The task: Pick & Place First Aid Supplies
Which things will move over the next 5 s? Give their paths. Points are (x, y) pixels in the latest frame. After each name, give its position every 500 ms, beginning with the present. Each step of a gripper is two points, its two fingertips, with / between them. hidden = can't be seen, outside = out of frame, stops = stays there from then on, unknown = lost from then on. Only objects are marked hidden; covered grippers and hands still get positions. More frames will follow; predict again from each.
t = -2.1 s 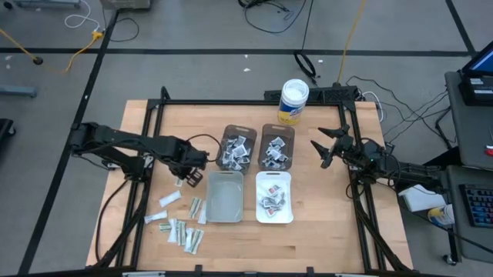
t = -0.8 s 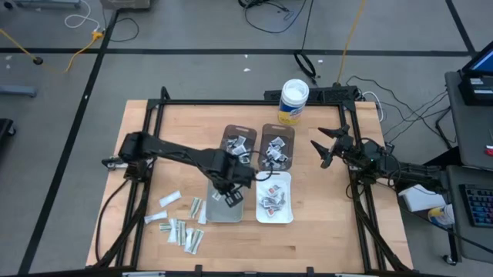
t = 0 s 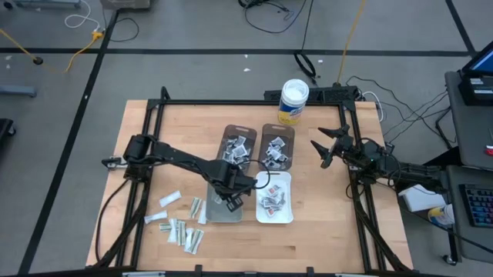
robot's left gripper: (226, 192)/(226, 192) (225, 190)/(229, 198) (223, 180)/(229, 193) (201, 184)/(207, 196) (173, 189)/(179, 200) (169, 190)/(175, 201) (176, 194)/(181, 205) (177, 198)/(179, 202) (177, 198)/(178, 200) (181, 194)/(181, 194) (185, 190)/(185, 190)

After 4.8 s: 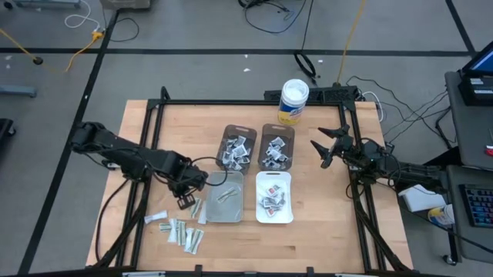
robot's left gripper: (181, 193)/(181, 193) (199, 187)/(199, 187) (225, 185)/(225, 186) (228, 189)/(229, 189) (230, 192)/(230, 192) (227, 187)/(232, 198) (215, 185)/(228, 194) (206, 195)/(219, 202) (183, 207)/(197, 213) (187, 213)/(201, 219) (187, 209)/(199, 216)

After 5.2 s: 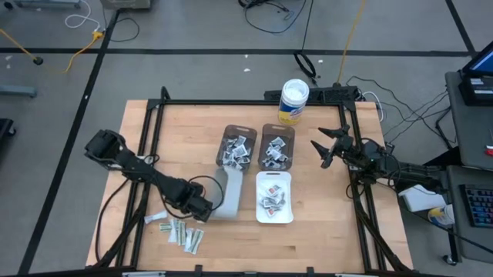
robot's left gripper: (184, 209)/(197, 216) (186, 210)/(194, 215) (186, 211)/(192, 214) (187, 213)/(188, 213) (193, 207)/(193, 207) (196, 203)/(196, 203) (212, 195)/(213, 195) (225, 204)/(225, 204) (224, 199)/(232, 205) (201, 191)/(214, 196) (185, 198)/(199, 201)

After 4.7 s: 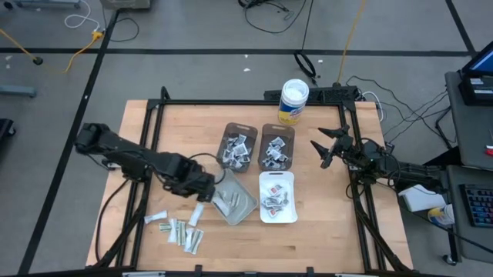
white bandage packet: (221, 205) (222, 203) (226, 201) stops
white bandage packet: (196, 215) (196, 215) (196, 215) (196, 215) (196, 215) (196, 215) (196, 215) (196, 215) (193, 213) (189, 202) (195, 190)
robot's left gripper: (189, 195)/(203, 199) (190, 190)/(204, 192) (201, 182)/(214, 185) (206, 179)/(219, 182) (208, 182)/(221, 186) (193, 203)/(206, 208) (190, 208)/(204, 214) (190, 211)/(202, 216) (194, 213)/(195, 214) (190, 200)/(190, 200) (192, 186)/(192, 187)

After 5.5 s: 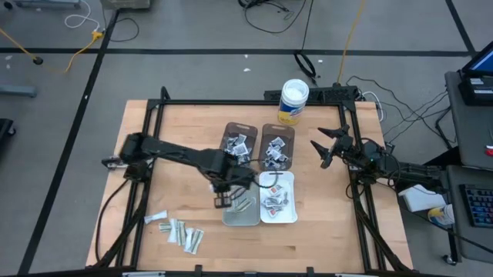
white bandage packet: (220, 186) (243, 198) (242, 201) (241, 203) stops
robot's left gripper: (222, 186)/(222, 186) (241, 194)/(241, 194) (242, 197)/(242, 199) (239, 192)/(241, 208) (227, 185)/(242, 198) (192, 207)/(208, 215) (163, 226)/(180, 228) (165, 226)/(180, 228) (168, 227)/(176, 229) (171, 228)/(173, 228) (168, 226)/(168, 226)

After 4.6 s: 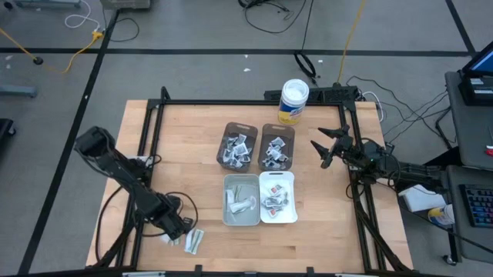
white bandage packet: (170, 232) (165, 229) (187, 215) (211, 207) (235, 199) (240, 199) stops
robot's left gripper: (171, 228)/(173, 228) (166, 223)/(166, 223) (188, 214)/(188, 214) (230, 188)/(230, 188) (239, 194)/(239, 194) (245, 198)/(245, 199) (242, 192)/(248, 204) (232, 184)/(245, 196) (216, 191)/(231, 200) (184, 214)/(200, 219) (161, 235)/(179, 238)

